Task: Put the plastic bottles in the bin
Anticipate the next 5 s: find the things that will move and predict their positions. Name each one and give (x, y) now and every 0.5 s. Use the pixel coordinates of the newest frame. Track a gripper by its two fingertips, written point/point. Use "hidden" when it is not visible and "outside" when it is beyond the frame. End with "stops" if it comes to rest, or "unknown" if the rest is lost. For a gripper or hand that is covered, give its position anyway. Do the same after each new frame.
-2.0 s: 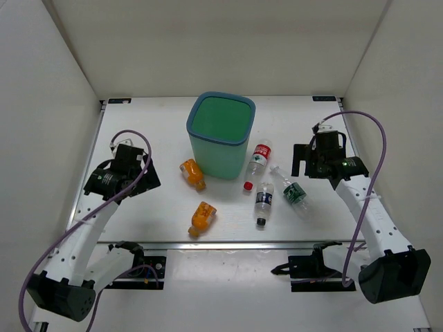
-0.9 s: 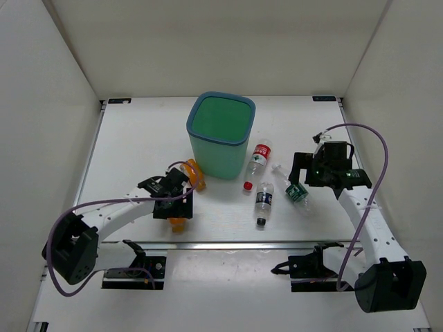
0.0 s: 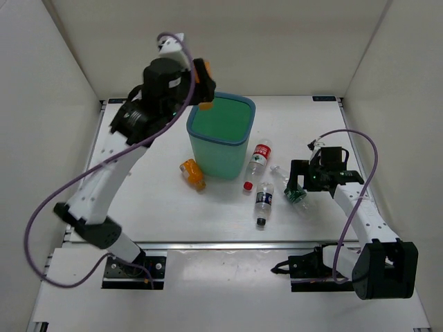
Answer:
orange juice bottle: (204, 84) (219, 133) (221, 136) hidden hidden hidden hidden hidden hidden hidden hidden
orange juice bottle: (193, 174) (193, 174) (193, 174) (193, 174) (193, 174) (193, 174) (193, 175) (192, 176) (173, 166) (207, 88) (213, 129)
clear bottle with green label: (293, 192) (293, 192) (293, 192) (288, 157) (238, 104) (216, 119) (219, 142) hidden hidden hidden hidden
robot's left gripper: (192, 86)/(214, 84) (209, 100)/(234, 102) (147, 163)/(172, 158) (144, 200)/(168, 194) (152, 205)/(174, 197) (158, 194)/(178, 183) (172, 185)/(190, 173) (180, 178)/(195, 167) (164, 165)/(176, 154) (190, 84)/(207, 75) (195, 104)/(220, 97)
robot's right gripper: (288, 185)/(312, 186) (290, 184)/(314, 184) (286, 191)/(306, 189) (285, 168)/(296, 166) (229, 90)/(240, 83) (216, 108)/(237, 95) (275, 131)/(300, 126) (299, 165)/(325, 168) (284, 183)/(306, 187) (275, 190)/(297, 192) (264, 191)/(286, 190)

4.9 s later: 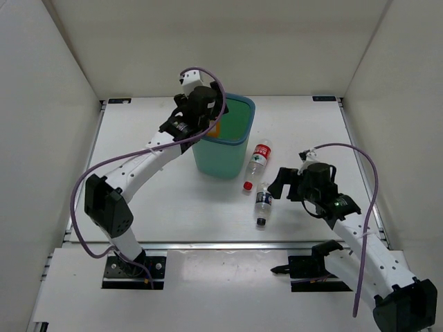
clear bottle with dark blue label: (264, 203) (264, 203) (267, 195) (251, 132) (222, 117) (209, 132) (209, 133) (208, 133) (206, 132) hidden hidden
clear bottle with red label: (258, 164) (258, 164) (258, 164) (258, 164) (258, 164) (258, 164) (258, 164) (258, 164) (258, 164) (238, 111) (211, 74)
robot's left gripper: (197, 108)/(220, 100) (144, 140)/(166, 128) (138, 207)/(157, 193) (143, 205)/(162, 191) (146, 205)/(166, 194) (154, 197)/(177, 194) (234, 197)/(252, 213) (257, 156)/(277, 166) (251, 159)/(269, 167) (260, 148)/(275, 155) (202, 70)/(221, 67)
robot's right gripper: (269, 188)/(291, 189) (260, 194)/(283, 193) (257, 196)/(273, 195) (256, 117)/(270, 113) (211, 113)/(225, 106) (226, 108)/(251, 99) (306, 155)/(332, 161) (328, 167)/(357, 176) (335, 163)/(366, 173) (330, 170)/(360, 180) (312, 176)/(339, 184)

